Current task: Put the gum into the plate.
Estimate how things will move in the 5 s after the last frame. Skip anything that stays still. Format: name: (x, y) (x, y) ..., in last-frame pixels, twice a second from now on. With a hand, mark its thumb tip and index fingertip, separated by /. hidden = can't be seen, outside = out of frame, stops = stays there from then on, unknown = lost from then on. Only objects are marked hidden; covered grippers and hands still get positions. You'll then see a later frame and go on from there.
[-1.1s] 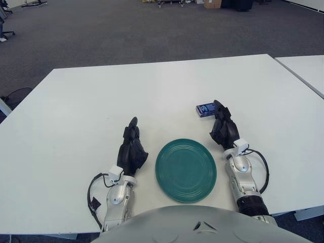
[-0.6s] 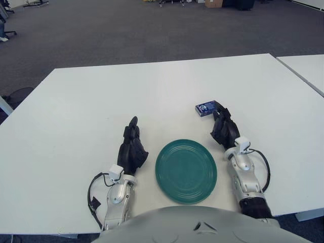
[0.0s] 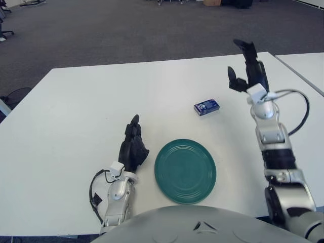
blue gum pack: (207, 107) (207, 107) (207, 107) (207, 107) (209, 107) (210, 108) (213, 107) (220, 111) (219, 109) (205, 105) (188, 102)
right robot hand: (229, 67)/(234, 41) (193, 89)/(193, 63) (193, 101)/(192, 80) (198, 120)/(198, 101) (199, 118)/(199, 100) (200, 118)/(199, 101) (204, 118)/(203, 103) (212, 120)/(210, 104) (209, 118)/(210, 102) (198, 117)/(194, 99) (185, 119)/(174, 99)

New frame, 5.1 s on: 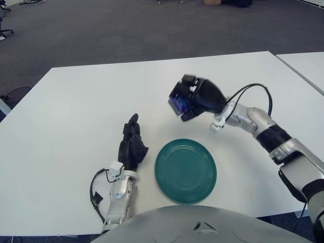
blue gum pack: (185, 101) (182, 136) (187, 158) (190, 166) (189, 169) (185, 167) stops
right robot hand: (182, 119)/(170, 99) (187, 154)/(166, 134) (197, 174)/(170, 157) (200, 182)/(171, 166) (199, 185)/(170, 169) (196, 183)/(164, 169) (198, 182)/(158, 166) (194, 168)/(157, 144) (190, 139)/(168, 106) (198, 113)/(193, 91) (209, 103)/(212, 93)

